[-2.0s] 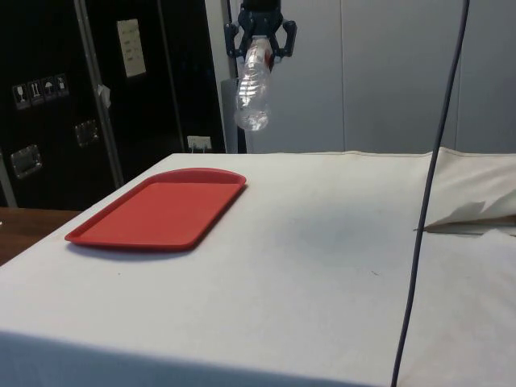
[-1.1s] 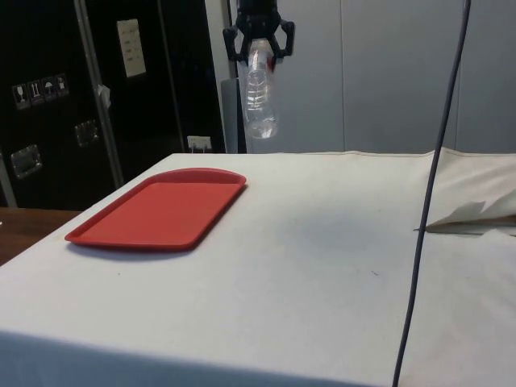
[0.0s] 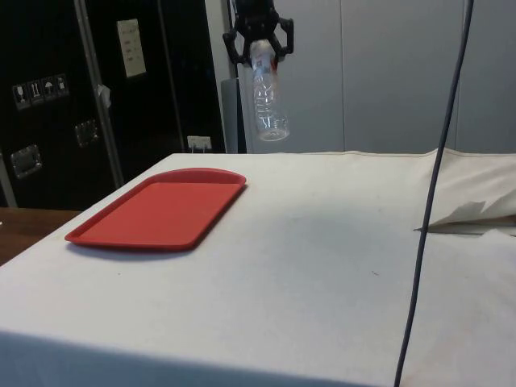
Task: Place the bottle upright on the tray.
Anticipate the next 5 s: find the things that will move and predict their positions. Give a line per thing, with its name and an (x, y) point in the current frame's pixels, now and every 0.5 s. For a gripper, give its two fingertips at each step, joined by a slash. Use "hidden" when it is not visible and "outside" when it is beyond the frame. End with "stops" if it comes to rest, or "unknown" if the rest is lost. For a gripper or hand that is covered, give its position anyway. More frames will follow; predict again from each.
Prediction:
clear plastic water bottle: (267, 92) (266, 92) (265, 93) (258, 92) (253, 91) (247, 90) (242, 90) (236, 92) (230, 94) (226, 96) (222, 99)
black robot gripper: (252, 72)/(276, 70) (252, 73)/(275, 71) (250, 74)/(274, 71) (244, 74)/(268, 71) (239, 75)/(262, 71) (234, 75)/(257, 72) (228, 76)/(251, 72) (223, 78)/(245, 74) (217, 81)/(239, 75) (212, 83)/(234, 77) (208, 86)/(230, 80)

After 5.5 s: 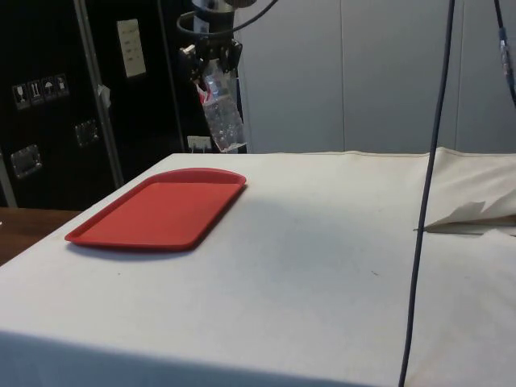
clear plastic water bottle: (218, 101) (211, 102) (202, 103) (193, 104) (183, 106) (169, 112) (160, 114) (154, 117) (151, 128) (151, 139) (152, 143)
black robot gripper: (204, 90)/(226, 82) (198, 90)/(219, 84) (190, 91)/(212, 84) (182, 92)/(204, 86) (172, 96)/(195, 89) (160, 102)/(183, 95) (151, 104)/(173, 98) (146, 108)/(168, 101) (143, 117)/(165, 110) (143, 128)/(165, 120) (143, 131)/(166, 124)

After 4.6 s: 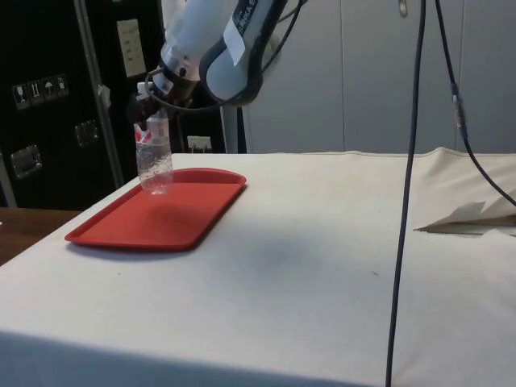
clear plastic water bottle: (152, 141) (152, 143) (152, 147) (152, 152) (151, 154) (151, 156) stops
black robot gripper: (143, 130)/(165, 123) (143, 132)/(166, 125) (143, 135)/(166, 128) (143, 141)/(165, 134) (142, 143)/(165, 136) (142, 145)/(164, 137) (142, 146)/(164, 139) (140, 145)/(163, 138) (140, 146)/(163, 139) (140, 147)/(164, 140) (134, 147)/(168, 140)

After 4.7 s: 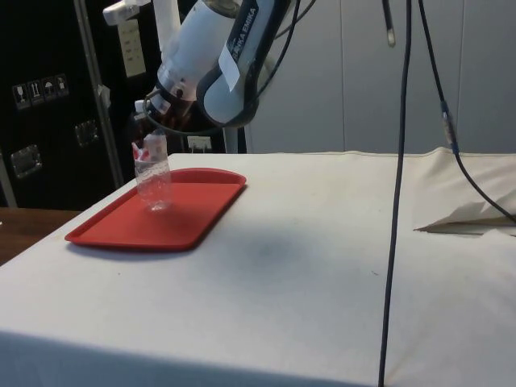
black robot gripper: (140, 148)/(164, 140) (131, 147)/(171, 140) (130, 146)/(171, 139) (129, 145)/(170, 139) (129, 132)/(169, 127) (129, 119)/(169, 115) (125, 99)/(163, 97) (122, 80)/(159, 78) (119, 62)/(158, 62) (119, 50)/(158, 50) (119, 41)/(158, 40)

